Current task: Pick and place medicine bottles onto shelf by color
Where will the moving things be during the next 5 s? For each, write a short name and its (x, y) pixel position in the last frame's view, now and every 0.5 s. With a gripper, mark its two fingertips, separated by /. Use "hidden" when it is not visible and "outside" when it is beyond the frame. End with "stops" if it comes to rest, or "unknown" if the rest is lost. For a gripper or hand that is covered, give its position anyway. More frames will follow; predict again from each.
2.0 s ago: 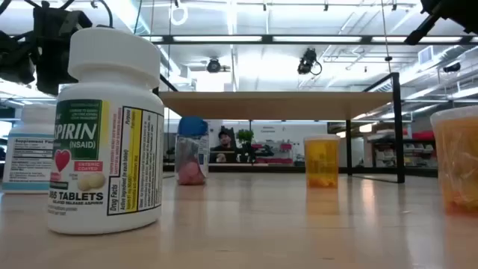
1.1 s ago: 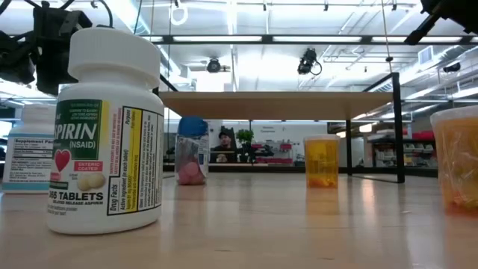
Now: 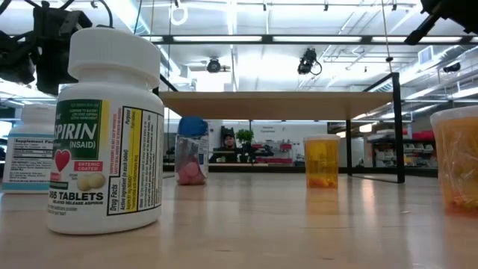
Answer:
robot's left gripper: (153, 61)/(151, 59) (164, 26)/(163, 23) outside outside outside outside outside outside outside outside outside
robot's right gripper: outside outside outside outside outside outside outside outside/(305, 21) (306, 64)/(322, 82) (303, 90)/(337, 99) (309, 115)/(352, 117)

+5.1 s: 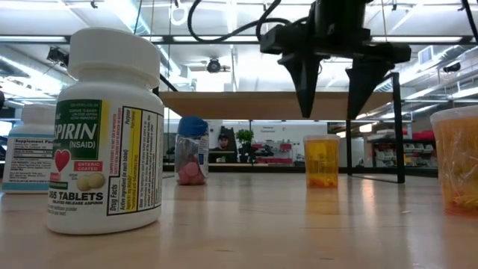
small orange pill bottle: (322, 161) (322, 161) (322, 161) (322, 161) (322, 161) (319, 148) (300, 88) (286, 37) (283, 63) (285, 74) (300, 69)
robot's right gripper: (307, 119)/(351, 121) (295, 136)/(340, 137) (289, 138)/(333, 140) (299, 146)/(344, 145) (304, 146)/(339, 145) (309, 141)/(341, 142) (284, 49)/(312, 61) (277, 23)/(299, 36) (273, 55)/(290, 63) (278, 69)/(292, 74) (298, 58)/(305, 64)

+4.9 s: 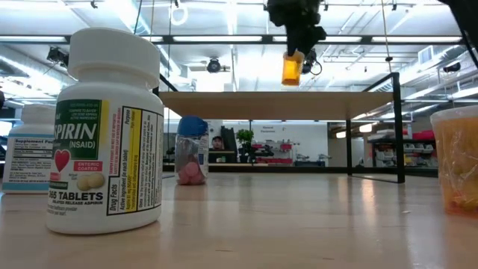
small orange pill bottle: (293, 67) (321, 77) (327, 82) (332, 87) (333, 94) stops
robot's left gripper: outside outside outside outside outside outside outside outside (88, 27)/(82, 9) (11, 75)/outside outside
robot's right gripper: (292, 57)/(300, 64) (330, 69)/(331, 73) (332, 77)/(334, 81) (333, 78)/(334, 83) (334, 87)/(336, 91) (334, 88)/(337, 93) (327, 67)/(333, 75) (315, 33)/(324, 48) outside/(289, 7) outside outside

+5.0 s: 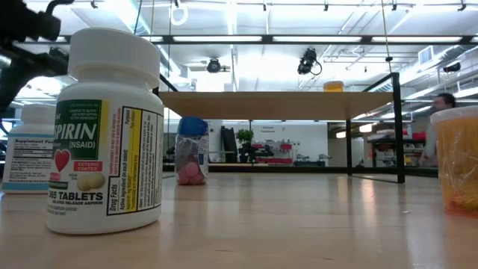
robot's left gripper: outside (4, 121)/outside outside outside outside outside outside outside outside outside (3, 122)/outside

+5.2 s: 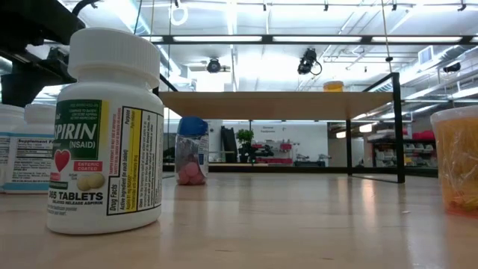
white medicine bottle: (2, 148) (2, 148) (2, 148) (2, 147) (27, 101) (99, 49) (172, 45) (198, 71) (201, 84) (201, 87) (201, 91)
white supplement bottle with teal label: (38, 148) (38, 148) (39, 148) (39, 148) (50, 148) (60, 148) stops
robot's left gripper: (9, 123)/outside (16, 120)/outside (18, 121)/outside (5, 135)/outside (9, 95)/outside (117, 37)/(110, 18) (172, 40)/(167, 30) (203, 66)/(200, 61) (201, 77)/(198, 73) (201, 78)/(198, 75) (202, 81)/(198, 78)

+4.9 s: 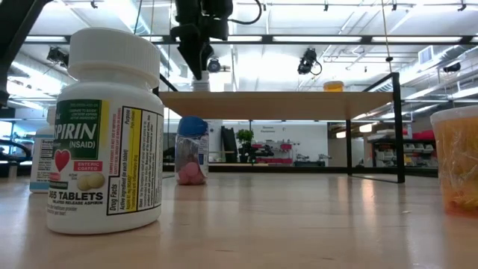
robot's left gripper: (203, 80)/(199, 78) (202, 81)/(197, 78) (201, 67)/(195, 64) (192, 31)/(193, 19) outside outside outside outside outside outside outside
robot's right gripper: outside outside outside outside outside/(294, 16) (195, 17)/(242, 50) (179, 81)/(222, 104) (179, 91)/(219, 111) (171, 109)/(211, 129) (174, 118)/(215, 136) (172, 130)/(213, 148)

